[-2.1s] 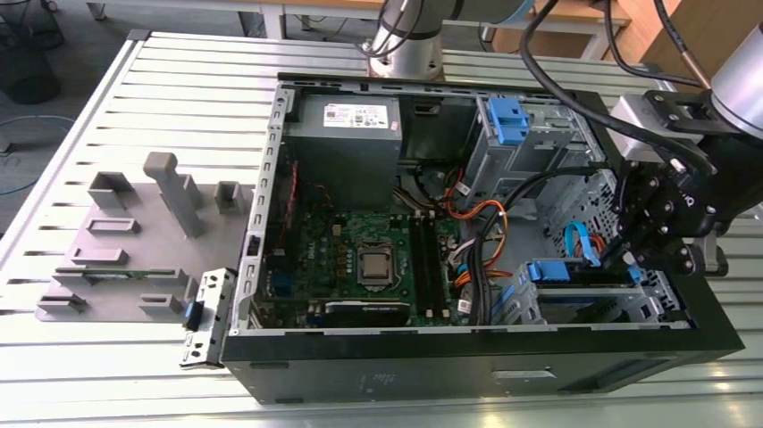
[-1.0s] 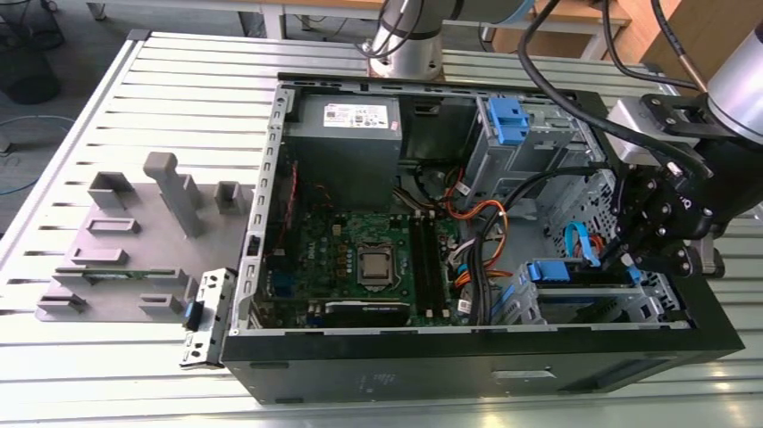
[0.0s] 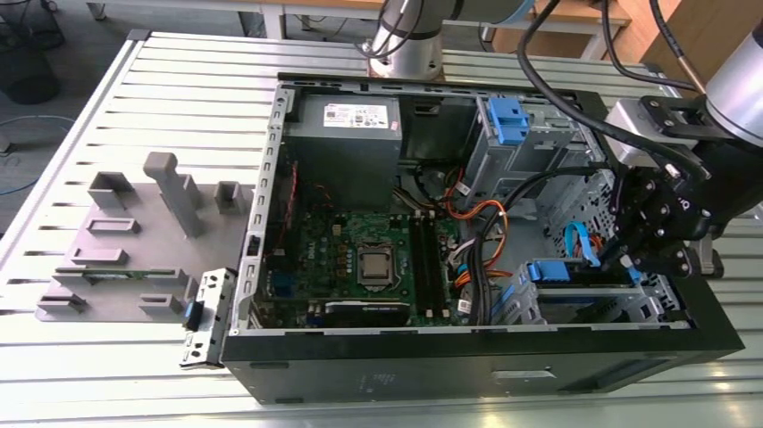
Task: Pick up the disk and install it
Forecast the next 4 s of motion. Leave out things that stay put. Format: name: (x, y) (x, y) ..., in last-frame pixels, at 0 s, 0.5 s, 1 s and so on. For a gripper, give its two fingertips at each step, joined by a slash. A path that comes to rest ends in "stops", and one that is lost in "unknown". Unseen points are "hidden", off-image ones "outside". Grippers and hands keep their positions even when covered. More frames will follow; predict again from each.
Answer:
black robot gripper: (597, 260)/(602, 267) (598, 260)/(603, 267) (600, 258)/(605, 266) (604, 253)/(610, 261) (608, 249)/(615, 260) stops

